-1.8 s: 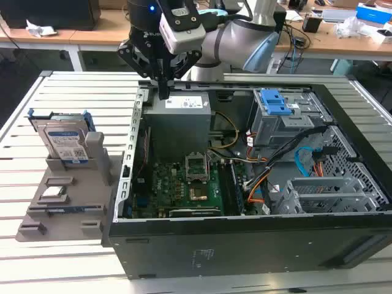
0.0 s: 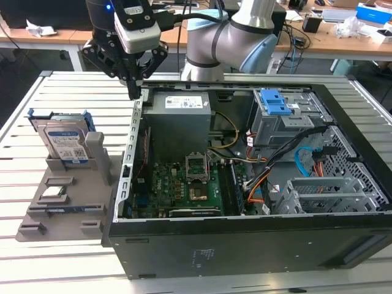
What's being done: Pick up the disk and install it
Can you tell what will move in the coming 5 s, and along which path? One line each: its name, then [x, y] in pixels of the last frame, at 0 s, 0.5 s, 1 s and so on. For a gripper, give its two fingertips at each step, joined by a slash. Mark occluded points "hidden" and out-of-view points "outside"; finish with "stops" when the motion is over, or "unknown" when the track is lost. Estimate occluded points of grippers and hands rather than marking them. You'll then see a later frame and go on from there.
black two-finger gripper: [132, 99]/[137, 98] [123, 99]/[128, 98] [114, 99]/[119, 98] [105, 99]/[110, 98] [96, 99]/[101, 98] [89, 99]/[95, 98] [83, 99]/[89, 98] [76, 99]/[82, 98] [69, 99]/[76, 98] [62, 99]/[67, 98] [55, 99]/[60, 98]

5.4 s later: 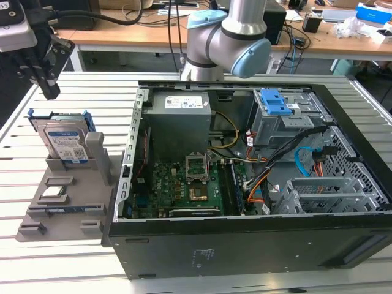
black two-finger gripper: [50, 99]/[55, 97] [43, 99]/[48, 97] [36, 99]/[42, 97] [33, 99]/[39, 97] [30, 99]/[36, 97] [28, 99]/[34, 97] [25, 99]/[31, 97] stops

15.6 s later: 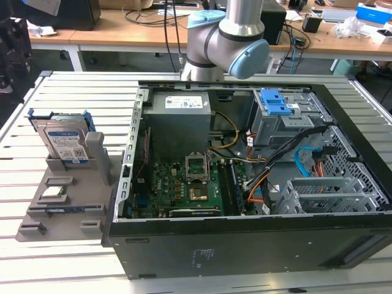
black two-finger gripper: [17, 104]/[29, 88] [21, 105]/[32, 89] [24, 106]/[35, 90] [27, 107]/[38, 92] [30, 109]/[40, 94] [33, 110]/[43, 95] [35, 112]/[45, 97] [37, 114]/[47, 99] [39, 116]/[49, 102] [41, 119]/[51, 105] [43, 121]/[53, 107]

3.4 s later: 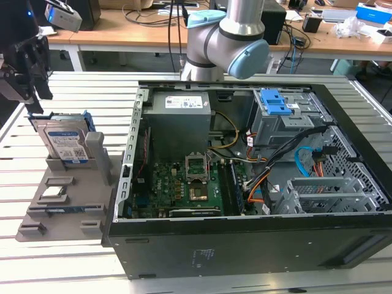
black two-finger gripper: [37, 113]/[47, 99] [39, 116]/[49, 101] [41, 118]/[51, 104] [43, 121]/[53, 107] [46, 122]/[55, 108] [48, 122]/[58, 108] [51, 123]/[60, 109] [53, 127]/[62, 113] [55, 132]/[64, 118] [57, 136]/[66, 122] [59, 137]/[67, 124]

